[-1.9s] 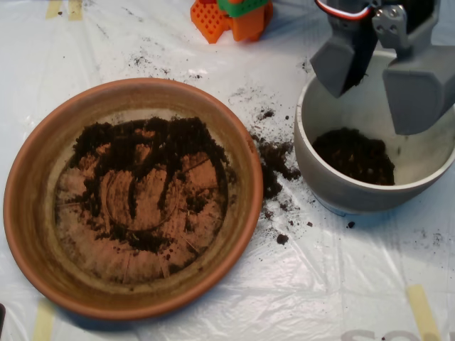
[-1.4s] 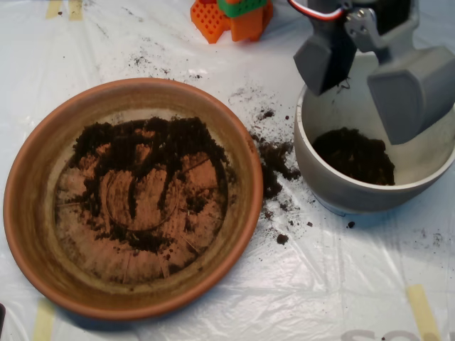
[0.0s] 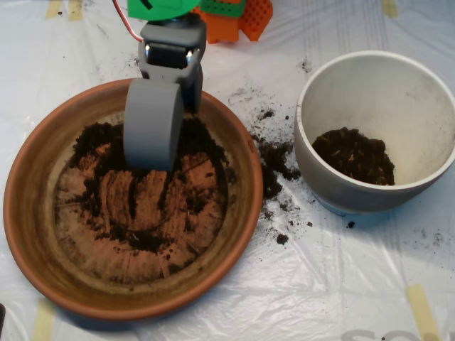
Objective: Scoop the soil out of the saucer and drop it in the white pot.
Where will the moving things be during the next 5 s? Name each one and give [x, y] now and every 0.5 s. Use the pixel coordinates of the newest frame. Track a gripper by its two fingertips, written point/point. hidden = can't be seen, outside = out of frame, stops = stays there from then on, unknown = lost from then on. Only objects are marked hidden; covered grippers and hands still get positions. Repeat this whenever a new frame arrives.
gripper: [170, 125]/[186, 86] [170, 147]/[187, 85] [167, 166]/[184, 95] [164, 175]/[177, 97] [153, 183]/[164, 109] [157, 179]/[164, 123] [143, 175]/[149, 149] [145, 164]/[148, 143] [151, 162]/[152, 156] [174, 148]/[174, 148] [235, 88]/[235, 88]

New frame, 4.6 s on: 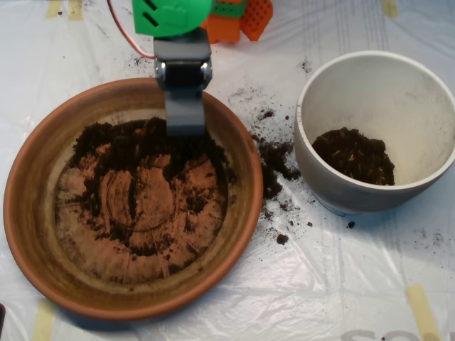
gripper: [182, 140]/[182, 140] [246, 80]/[246, 80] [308, 92]/[308, 92] [382, 105]/[361, 101] [376, 105]/[309, 89] [190, 139]/[197, 100] [170, 160]/[177, 118] [164, 168]/[166, 145] [166, 168]/[167, 141] [172, 170]/[172, 169] [214, 141]/[213, 140]

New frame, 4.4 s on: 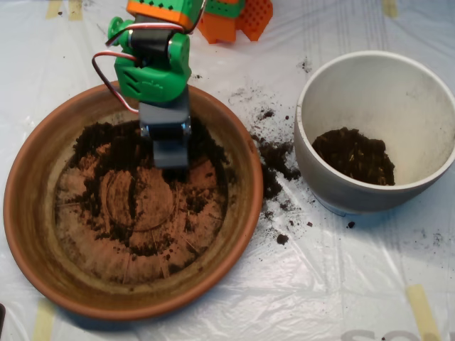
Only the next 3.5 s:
gripper: [169, 172]/[169, 171] [199, 151]/[199, 150] [273, 94]/[273, 94] [357, 113]/[350, 110] [374, 106]/[314, 89] [318, 76]/[274, 73] [280, 74]/[252, 83] [274, 99]/[267, 99]

